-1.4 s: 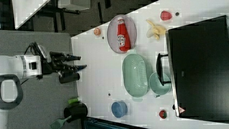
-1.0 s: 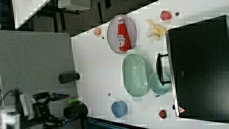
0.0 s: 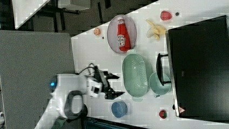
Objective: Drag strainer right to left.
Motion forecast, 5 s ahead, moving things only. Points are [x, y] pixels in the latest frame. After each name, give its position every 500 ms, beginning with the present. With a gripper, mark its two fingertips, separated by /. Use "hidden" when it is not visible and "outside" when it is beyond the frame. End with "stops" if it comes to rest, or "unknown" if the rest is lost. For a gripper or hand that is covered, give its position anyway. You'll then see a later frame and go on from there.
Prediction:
green oval strainer: [136, 76] [136, 76] [134, 75] [131, 75] [125, 75] [119, 75] [114, 75] [108, 75] [101, 76] [94, 76] [93, 77]
black robot gripper: [120, 77]/[125, 92] [130, 71]/[133, 86] [135, 72]/[137, 86] [136, 73]/[137, 86] [126, 72]/[128, 86] [118, 72]/[120, 85] [113, 72]/[114, 84] [107, 72]/[108, 84] [101, 73]/[102, 85] [95, 74]/[96, 85] [82, 73]/[83, 85]

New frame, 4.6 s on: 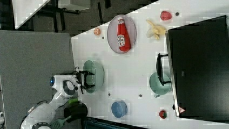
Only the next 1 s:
black robot gripper: [94, 74]/[95, 85] [80, 73]/[82, 85] [65, 72]/[68, 86]

